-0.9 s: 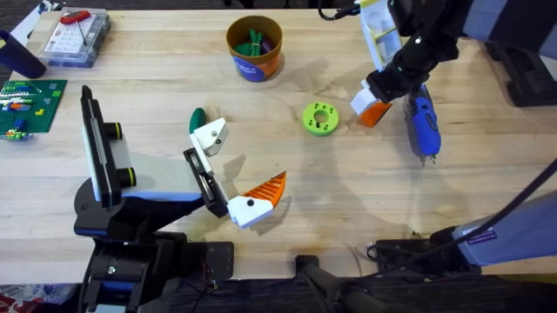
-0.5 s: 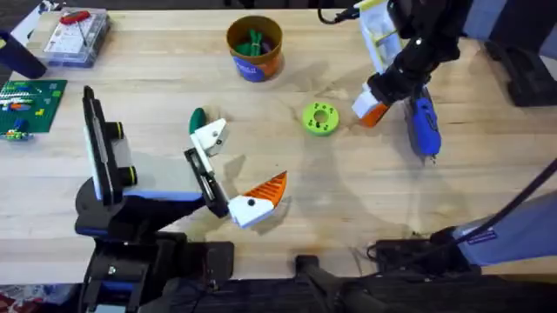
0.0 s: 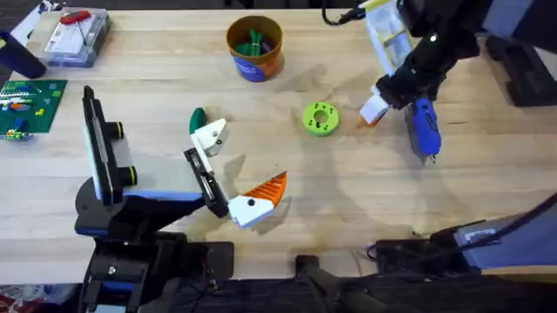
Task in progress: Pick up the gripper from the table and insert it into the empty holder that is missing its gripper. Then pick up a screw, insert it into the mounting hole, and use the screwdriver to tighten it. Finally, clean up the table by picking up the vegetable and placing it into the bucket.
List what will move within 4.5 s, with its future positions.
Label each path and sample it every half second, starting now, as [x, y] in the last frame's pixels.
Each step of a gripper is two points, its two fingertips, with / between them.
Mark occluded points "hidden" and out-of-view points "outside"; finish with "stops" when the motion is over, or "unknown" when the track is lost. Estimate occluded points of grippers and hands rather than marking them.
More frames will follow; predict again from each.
orange gripper finger piece: [375, 113] [375, 113] [375, 113] [373, 115] [380, 74] [388, 34] [352, 6] [320, 6] [302, 54] [278, 117]
robot's right gripper: [374, 119]/[394, 107] [375, 118]/[395, 106] [375, 121]/[387, 113] [380, 117]/[380, 117] [382, 91]/[382, 91] [399, 30]/[399, 30] outside [329, 15]/[329, 15] [314, 68]/[314, 68] [293, 123]/[293, 123]

